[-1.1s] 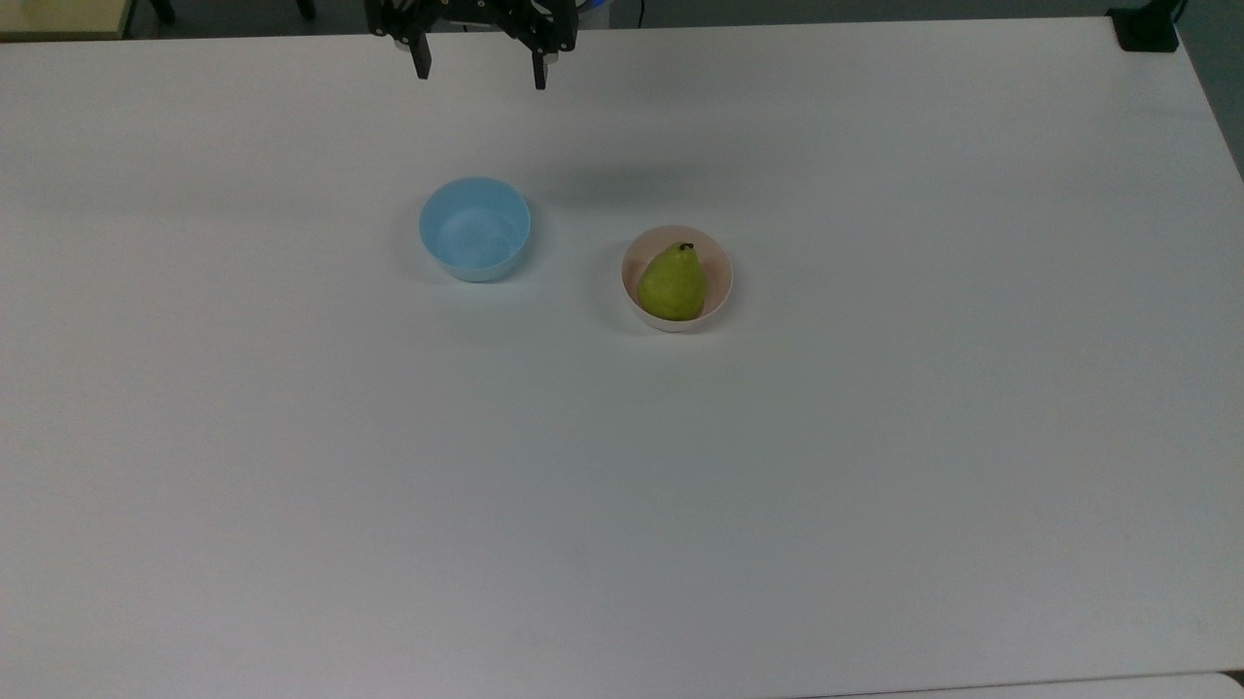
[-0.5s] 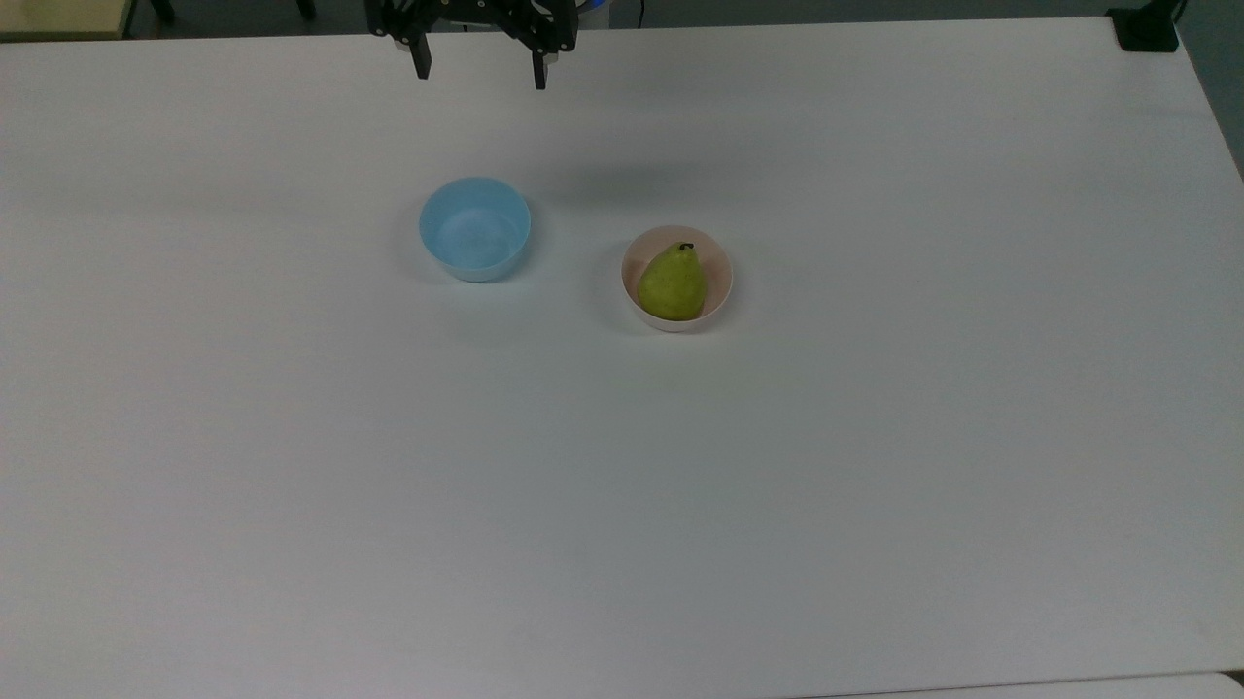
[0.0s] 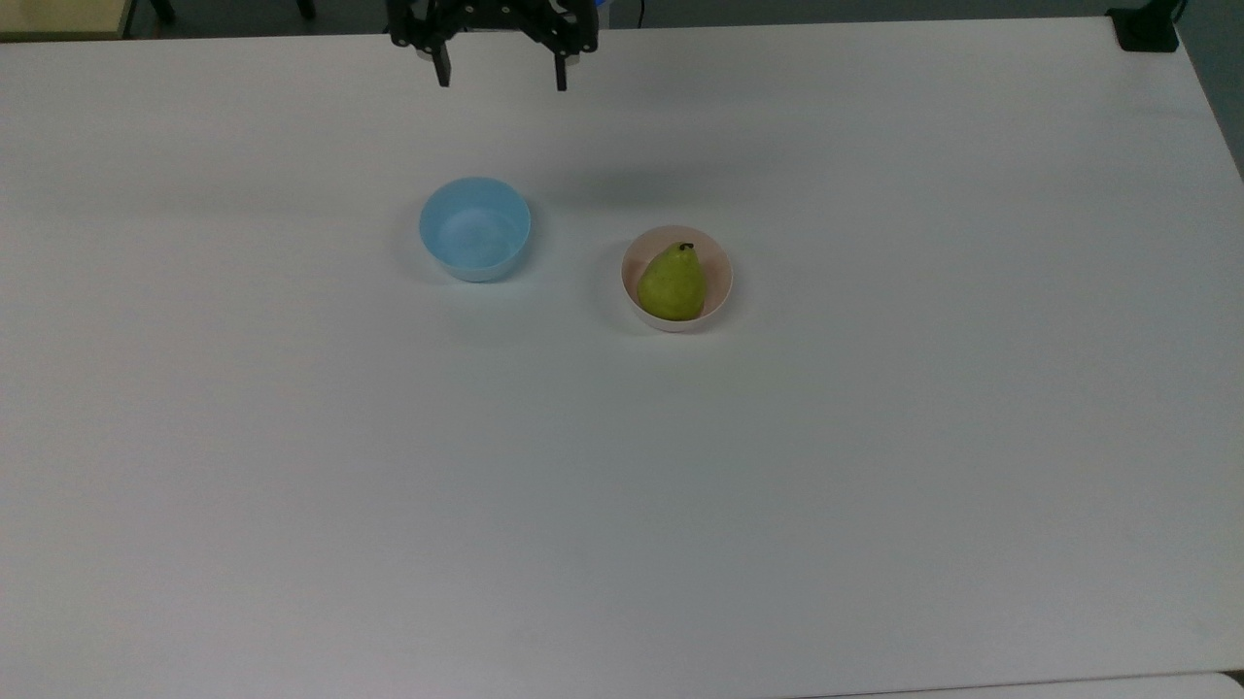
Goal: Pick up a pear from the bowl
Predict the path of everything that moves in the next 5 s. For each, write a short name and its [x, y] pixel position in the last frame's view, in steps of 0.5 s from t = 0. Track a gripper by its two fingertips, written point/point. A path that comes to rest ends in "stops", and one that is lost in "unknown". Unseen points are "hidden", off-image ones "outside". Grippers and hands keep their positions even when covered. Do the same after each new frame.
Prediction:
green pear: [673, 282] [673, 282] [673, 282] [673, 282] [673, 282] [673, 283] [674, 263] [627, 259] [501, 321] [474, 359] [476, 357]
black two-finger gripper: [445, 85]/[562, 91] [563, 151]/[667, 135] [622, 236]/[712, 214] [636, 269]/[719, 247] [639, 282]/[709, 264] [640, 287]/[704, 272] [641, 266]/[707, 248] [592, 257]/[662, 245] [463, 311]/[537, 311] [426, 323]/[515, 326] [408, 286]/[513, 292]

